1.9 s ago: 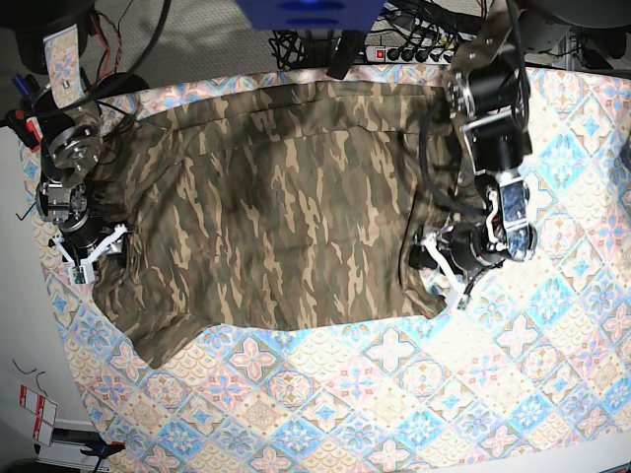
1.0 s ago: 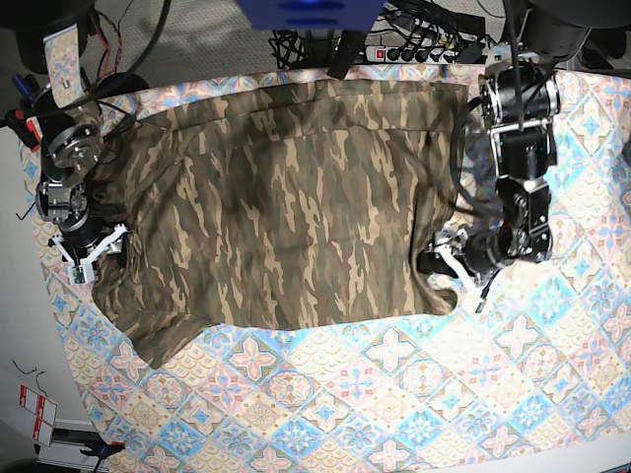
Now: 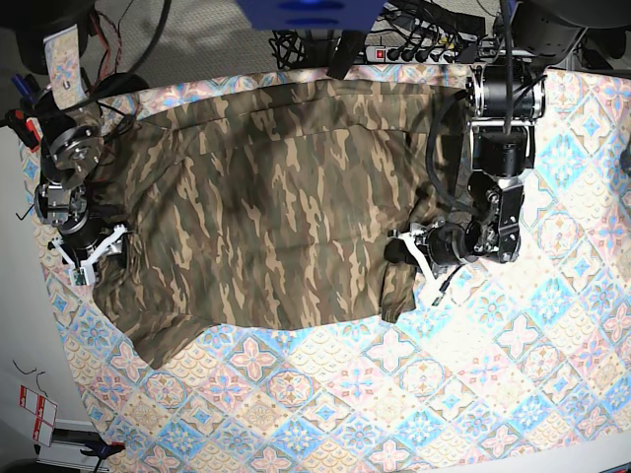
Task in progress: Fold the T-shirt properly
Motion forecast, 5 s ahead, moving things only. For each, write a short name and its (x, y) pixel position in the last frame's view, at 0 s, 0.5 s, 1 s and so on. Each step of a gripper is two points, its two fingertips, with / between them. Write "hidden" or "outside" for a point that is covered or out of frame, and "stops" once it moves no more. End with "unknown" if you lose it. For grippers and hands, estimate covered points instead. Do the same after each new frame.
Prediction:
robot's left gripper: (399, 243)/(393, 241) (403, 239)/(396, 236) (412, 240)/(406, 236) (451, 268)/(445, 263) (450, 245)/(444, 239) (452, 240)/(446, 234) (444, 241)/(438, 235) (445, 238)/(440, 233) (448, 232)/(443, 227) (466, 223)/(460, 219) (486, 237)/(475, 231)
robot's right gripper: (122, 248)/(100, 251) (106, 255)/(83, 256) (93, 262)/(92, 262) (73, 255)/(71, 255) (64, 231)/(63, 231) (77, 170)/(69, 170) (41, 209)/(7, 200) (42, 276)/(14, 264) (87, 255)/(63, 244) (130, 250)/(105, 243) (142, 249)/(115, 245)

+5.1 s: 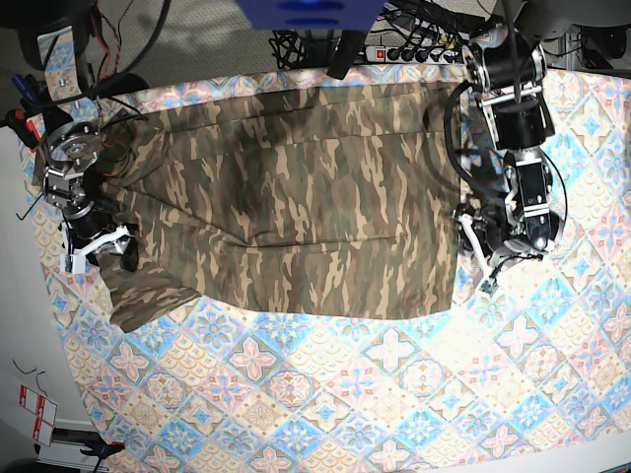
camouflage T-shirt: (263, 202) (263, 202) (263, 202) (260, 201) (259, 201) (256, 198) (253, 196) (256, 200) (259, 192) (263, 177) (277, 169)
robot's left gripper: (484, 237)/(472, 231) (460, 263)/(449, 259) (428, 273)/(420, 272) (386, 257)/(385, 257) (385, 255)/(384, 254) (364, 252)/(364, 252) (415, 255)/(414, 255) (447, 271)/(446, 270) (459, 265)/(458, 265) (467, 235)/(466, 234) (483, 213)/(482, 212)
robot's right gripper: (143, 249)/(116, 245) (141, 249)/(114, 245) (137, 248)/(110, 245) (133, 251)/(120, 251) (136, 251)/(134, 252) (135, 257)/(134, 257) (113, 273)/(112, 273) (99, 297)/(98, 296) (80, 271)/(79, 271) (58, 241)/(57, 240) (41, 198)/(40, 197)

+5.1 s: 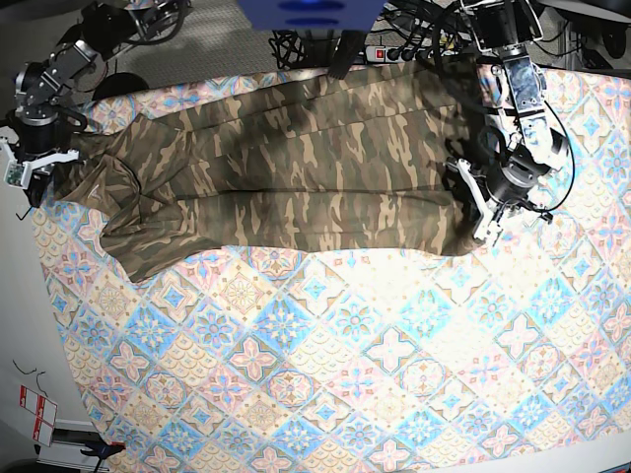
robot's left gripper: (483, 211)/(482, 210) (481, 208)/(480, 207) (482, 209)/(481, 208) (481, 210)/(480, 209) (472, 209)/(471, 208) (472, 208)/(471, 208) (472, 208)/(471, 208) (471, 207)/(470, 207) (469, 204)/(468, 203) (466, 229)/(465, 228) (467, 201)/(467, 200)
robot's right gripper: (42, 197)/(41, 197) (63, 184)/(40, 179) (70, 189)/(47, 185) (45, 218)/(12, 212) (61, 211)/(30, 200) (90, 239)/(59, 229) (114, 241)/(83, 230) (141, 219)/(109, 212) (125, 212)/(123, 212) (110, 254)/(108, 254) (61, 201)/(59, 201)

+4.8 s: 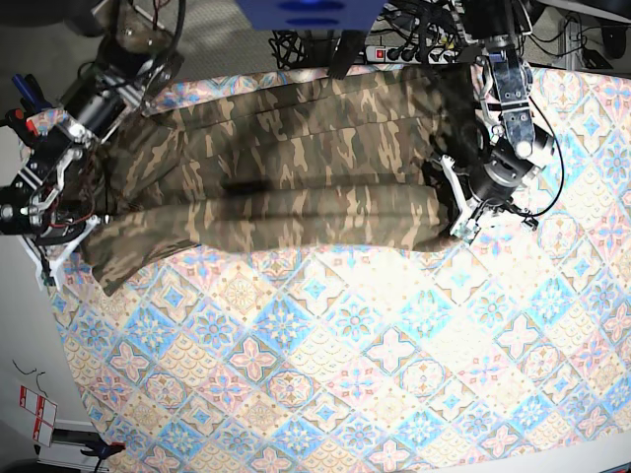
camouflage T-shirt: (275, 169) (263, 150) stops
robot's left gripper: (469, 214)/(468, 214) (469, 172)/(468, 171) (457, 125)/(456, 124) (462, 137)/(447, 128) (470, 161)/(436, 142) (443, 162)/(407, 145) (468, 149)/(440, 130) (472, 109)/(447, 89) (474, 72)/(450, 60) (442, 90)/(420, 80) (470, 112)/(448, 108)
robot's right gripper: (76, 216)/(74, 216) (62, 191)/(60, 191) (84, 149)/(82, 149) (95, 144)/(75, 144) (63, 171)/(35, 168) (40, 188)/(11, 188) (48, 188)/(18, 191) (58, 182)/(28, 187) (59, 175)/(30, 181) (64, 170)/(35, 177) (64, 170)/(35, 177)

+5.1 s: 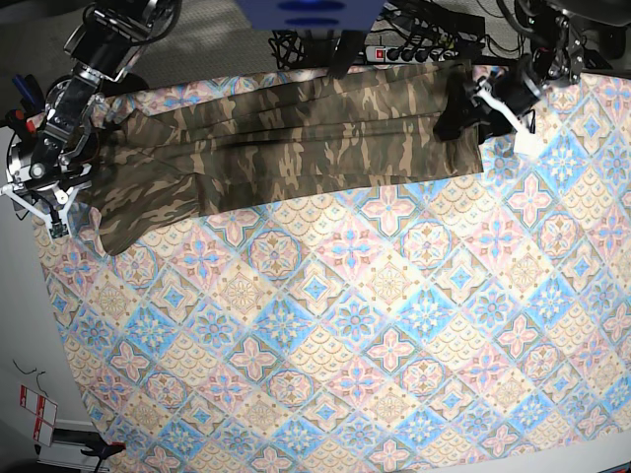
camouflage T-shirt: (266, 146) (266, 146) (267, 145) (267, 145) (267, 145) (266, 148) (270, 160) (295, 189) (303, 205) (306, 207) (294, 210)
robot's left gripper: (459, 122)/(438, 119) (439, 136)/(419, 135) (440, 136)/(424, 134) (439, 137)/(424, 134) (439, 137)/(424, 134) (431, 147)/(428, 147) (444, 187)/(441, 187) (485, 223)/(482, 223) (496, 245)/(492, 245) (484, 248)/(481, 247) (459, 248)/(455, 246)
robot's right gripper: (65, 171)/(35, 178) (65, 171)/(36, 178) (87, 151)/(60, 150) (67, 164)/(33, 156) (80, 148)/(51, 135) (84, 155)/(56, 140) (84, 155)/(56, 140) (84, 159)/(56, 144) (88, 168)/(59, 153) (67, 186)/(36, 171) (66, 186)/(35, 172)

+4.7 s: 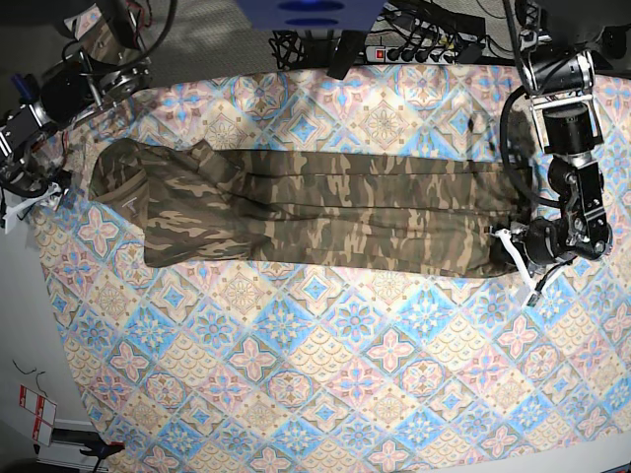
camouflage T-shirt: (309, 210) (285, 210) (261, 210) (252, 209) (246, 208) (243, 207) stops
robot's left gripper: (501, 250)/(497, 249) (427, 248)/(423, 246) (319, 264)/(315, 261) (282, 255)/(278, 253) (263, 262)/(259, 260) (256, 268)/(232, 251) (312, 284)/(282, 255) (372, 244)/(342, 222) (345, 230)/(318, 213) stops
robot's right gripper: (65, 187)/(34, 172) (68, 176)/(38, 162) (69, 166)/(39, 152) (69, 166)/(38, 153) (79, 170)/(48, 157) (76, 170)/(46, 157) (75, 172)/(44, 158) (64, 169)/(32, 155) (73, 178)/(43, 162) (107, 172)/(81, 155) (128, 175)/(107, 157)

